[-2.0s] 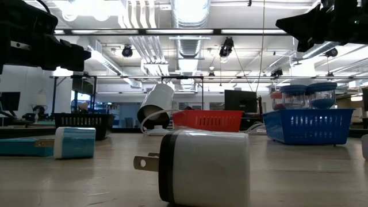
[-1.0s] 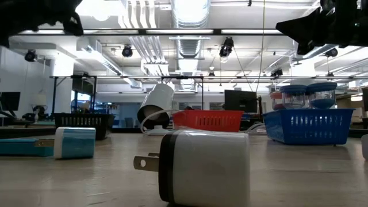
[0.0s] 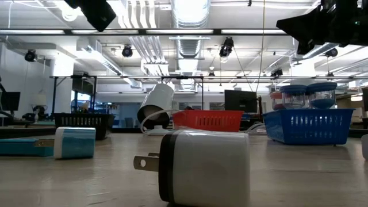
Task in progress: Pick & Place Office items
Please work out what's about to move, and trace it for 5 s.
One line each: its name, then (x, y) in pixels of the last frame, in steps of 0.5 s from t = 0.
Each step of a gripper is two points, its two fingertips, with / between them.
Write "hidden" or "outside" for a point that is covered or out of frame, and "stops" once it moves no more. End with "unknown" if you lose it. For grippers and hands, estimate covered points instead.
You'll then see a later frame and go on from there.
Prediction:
flat teal box: (26, 147) (26, 147) (26, 147) (26, 147) (27, 147) (25, 140) (33, 107) (62, 48) (84, 5) (80, 23) (79, 37)
robot's left gripper: (112, 16)/(112, 15) (89, 27)/(89, 26) (77, 68)/(63, 59) (62, 121)/(6, 114) (52, 147)/outside (40, 151)/(8, 155) (41, 94)/(16, 88) (83, 4)/outside (90, 12)/(82, 9) (86, 35)/(79, 34) (85, 46)/(78, 46)

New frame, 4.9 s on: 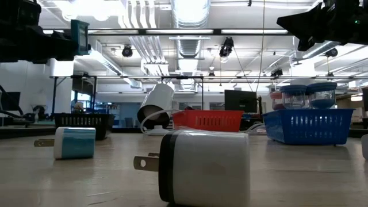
flat teal box: (80, 37) (78, 35) (78, 34) (78, 34) (78, 31) (81, 19) (99, 7) (148, 22) (188, 58) (206, 97) (206, 111)
robot's left gripper: (85, 46)/(78, 46) (84, 44)/(75, 43) (84, 43)/(76, 43) (84, 43)/(75, 43) (84, 43)/(75, 42) (86, 30)/(80, 27) (102, 16)/(97, 12) (146, 31)/(145, 29) (188, 65)/(188, 64) (203, 105)/(204, 105) (201, 119)/(202, 119)

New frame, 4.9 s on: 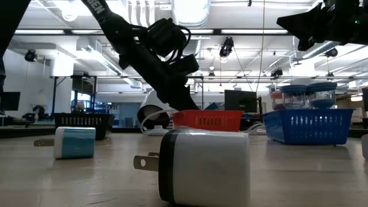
robot's left gripper: (202, 118)/(202, 119) (200, 119)/(202, 120) (201, 115)/(202, 116) (185, 65)/(183, 62) (137, 29)/(136, 28) (106, 30)/(106, 30) (93, 33)/(93, 33) (95, 48)/(95, 48) stops
robot's right gripper: (277, 21)/(277, 21) (277, 21)/(277, 21) (277, 21)/(277, 21) (277, 22)/(277, 22) (276, 23)/(276, 23) (275, 25)/(275, 25) (275, 25)/(275, 25) (275, 25)/(275, 25) (276, 24)/(276, 24) (261, 14)/(260, 14) outside

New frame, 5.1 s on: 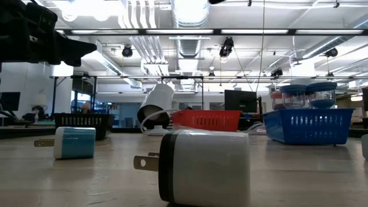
white charger with black rim: (202, 168) (202, 168) (202, 168) (202, 168) (202, 167) (202, 166) (202, 166) hidden hidden (267, 14) (284, 22)
robot's left gripper: (95, 48)/(95, 48) (95, 48)/(95, 48) (95, 53)/(95, 53) (95, 53)/(95, 53) (95, 53)/(95, 53) (95, 53)/(95, 53) (95, 55)/(95, 55) (94, 62)/(94, 62) (96, 60)/(96, 60) (97, 59)/(97, 59) (100, 63)/(100, 63)
robot's right gripper: outside outside outside/(154, 48) (258, 93)/(157, 104) (276, 131)/(170, 125) (255, 145)/(179, 135) (224, 130)/(183, 131) outside outside (269, 11)/(267, 16) (290, 13)/(286, 18)

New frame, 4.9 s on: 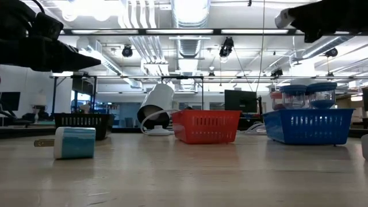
white charger with black rim: (285, 18) (280, 35) (276, 49) (266, 47) (223, 45) (161, 49) (127, 66) (106, 87) (96, 104) (93, 110) hidden
robot's left gripper: (100, 63)/(100, 63) (100, 62)/(100, 62) (100, 58)/(100, 58) (100, 56)/(100, 56) (101, 52)/(101, 52) stops
robot's right gripper: (289, 12)/(284, 17) (283, 33)/(281, 37) (279, 45)/(277, 48) (272, 43)/(271, 46) (227, 39)/(227, 42) (162, 38)/(163, 42) (128, 60)/(131, 64) (108, 77)/(111, 81) (96, 97)/(100, 100) (94, 98)/(100, 102) (97, 66)/(101, 72)

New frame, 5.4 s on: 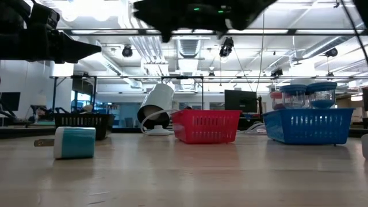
robot's right gripper: (132, 5)/(132, 12) outside outside outside (269, 8)/(269, 8) (307, 26)/(306, 26) outside/(347, 46) outside outside outside outside

